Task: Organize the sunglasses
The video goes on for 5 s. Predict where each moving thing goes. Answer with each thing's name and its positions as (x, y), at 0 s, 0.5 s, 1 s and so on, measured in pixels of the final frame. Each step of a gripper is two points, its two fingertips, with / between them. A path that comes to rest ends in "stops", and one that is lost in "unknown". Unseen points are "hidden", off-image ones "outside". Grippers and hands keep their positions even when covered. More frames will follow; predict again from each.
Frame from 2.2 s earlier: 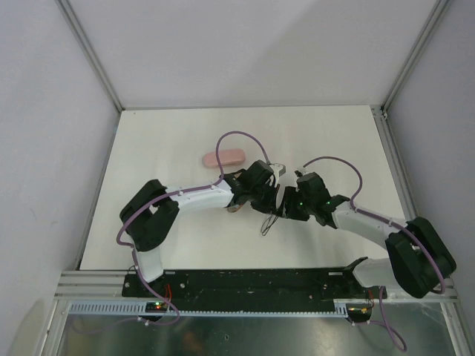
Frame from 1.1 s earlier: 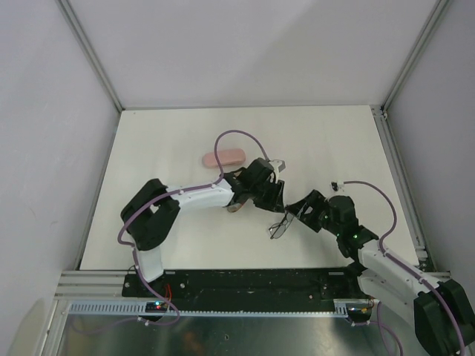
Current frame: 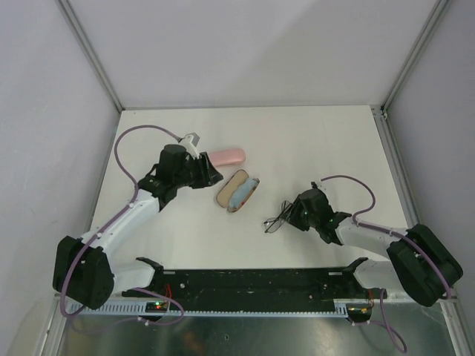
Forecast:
thin dark-framed sunglasses: (278, 217) (277, 214) (276, 214) (275, 213) (271, 213) (269, 212) (268, 212) (266, 212) (263, 213) stops
plaid glasses case with blue cloth: (237, 191) (237, 191) (238, 191) (239, 190) (244, 188) (248, 186) (241, 186) (235, 191) (235, 195) stops
robot's left gripper: (212, 178)/(222, 177) (203, 186)/(215, 183) (208, 187)/(219, 185) (220, 195)/(225, 194) (232, 196)/(233, 197) (228, 192)/(230, 192) (220, 193)/(221, 193) (217, 196)/(218, 196) stops
robot's right gripper: (281, 217)/(286, 220) (279, 211)/(285, 215) (279, 209)/(287, 214) (276, 210)/(285, 215) (272, 206)/(281, 212) (266, 206)/(278, 214) (264, 210)/(277, 217) (260, 213)/(272, 219) (262, 213)/(269, 217) (265, 215)/(268, 216) (263, 210)/(270, 210)

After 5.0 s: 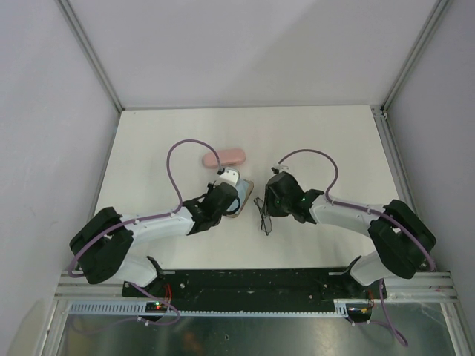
thin dark-framed sunglasses: (263, 216) (263, 216) (264, 216) (259, 204) (252, 201) (246, 199) stops
robot's left gripper: (218, 197)/(219, 198) (218, 198)/(219, 198) (218, 198)/(219, 198) (219, 198)/(221, 199) (220, 199)/(222, 199) (220, 198)/(225, 200) (220, 193)/(232, 198) (213, 179)/(226, 180) (226, 189)/(232, 187) (232, 193)/(235, 192) (222, 192)/(229, 190)
robot's right gripper: (263, 210)/(270, 210) (260, 213)/(267, 211) (265, 213)/(267, 213) (260, 202)/(262, 202) (245, 195)/(247, 196) (247, 195)/(248, 196) (249, 199)/(250, 200) stops

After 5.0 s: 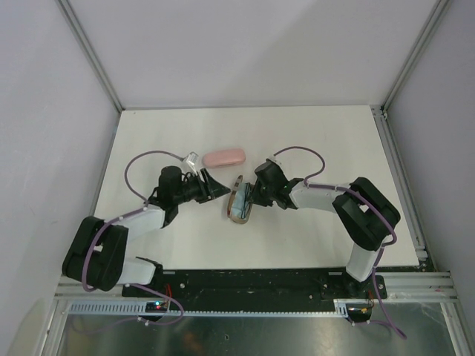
robot's left gripper: (223, 192)/(229, 190) (222, 201)/(231, 194) (227, 198)/(233, 189) (230, 204)/(236, 195) (232, 203)/(236, 196) (234, 203)/(239, 196) stops
robot's right gripper: (249, 199)/(251, 200) (247, 200)/(248, 200) (247, 200)/(248, 200) (246, 199)/(248, 199) (247, 199)/(248, 200) (248, 201)/(249, 201) (251, 201)/(252, 201) (248, 201)/(251, 201) (240, 198)/(242, 198) (240, 196)/(245, 197) (252, 193)/(258, 194)

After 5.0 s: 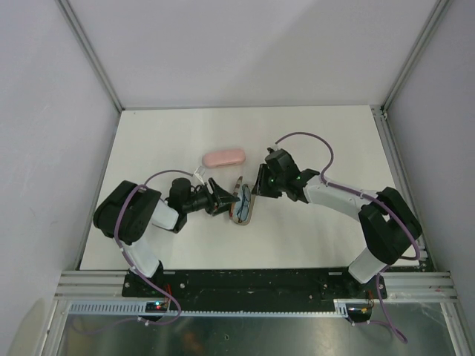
thin dark-framed sunglasses: (243, 203) (243, 204) (242, 203) (242, 203) (244, 204) (244, 204) (243, 204) (245, 203) (250, 202) (264, 208) (265, 209)
robot's right gripper: (252, 192)/(258, 193) (244, 188)/(247, 188) (238, 192)/(240, 192) (243, 195)/(248, 195) (251, 198)/(257, 198) (245, 201)/(253, 201) (241, 196)/(249, 194) (247, 194)/(247, 194) (254, 187)/(254, 187) (282, 202)/(282, 202) (266, 200)/(266, 200)

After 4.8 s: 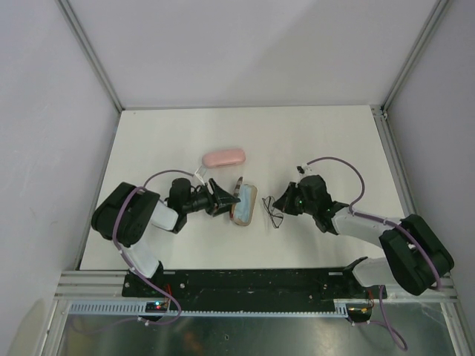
thin dark-framed sunglasses: (272, 212) (256, 206) (248, 208) (251, 209) (253, 210) (255, 210) (258, 211) (262, 210) (260, 208) (254, 207) (254, 206)
robot's left gripper: (235, 206)/(240, 200) (236, 209)/(241, 202) (237, 209)/(243, 202) (238, 210)/(244, 202) (239, 210)/(245, 203) (241, 211)/(247, 204) stops
robot's right gripper: (274, 204)/(274, 204) (259, 199)/(259, 199) (251, 200)/(251, 200) (254, 196)/(260, 198) (252, 204)/(259, 204) (248, 211)/(254, 211) (252, 212)/(252, 212) (257, 205)/(257, 205) (253, 206)/(253, 206) (251, 205)/(251, 205) (248, 205)/(248, 205)

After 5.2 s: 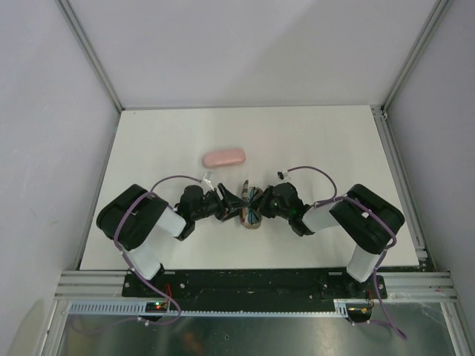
plaid glasses case with blue cloth: (252, 205) (252, 206) (252, 206) (253, 207) (254, 208) (255, 207) (258, 199) (257, 199) (256, 200) (256, 200) (268, 188)
robot's left gripper: (244, 210)/(249, 203) (245, 211)/(251, 204) (245, 211)/(250, 204) (246, 211)/(251, 205) (246, 211)/(252, 205) (247, 211)/(252, 204) (249, 201)/(259, 197) (246, 200)/(263, 201) (239, 202)/(261, 206) (245, 195)/(265, 206) (263, 186)/(275, 194)
robot's right gripper: (248, 205)/(248, 205) (246, 205)/(246, 205) (247, 205)/(247, 205) (249, 205)/(252, 207) (253, 204)/(257, 207) (263, 202)/(267, 205) (280, 196)/(285, 198) (287, 199)/(292, 202) (288, 201)/(293, 204) (286, 203)/(291, 206) (300, 197)/(305, 200)

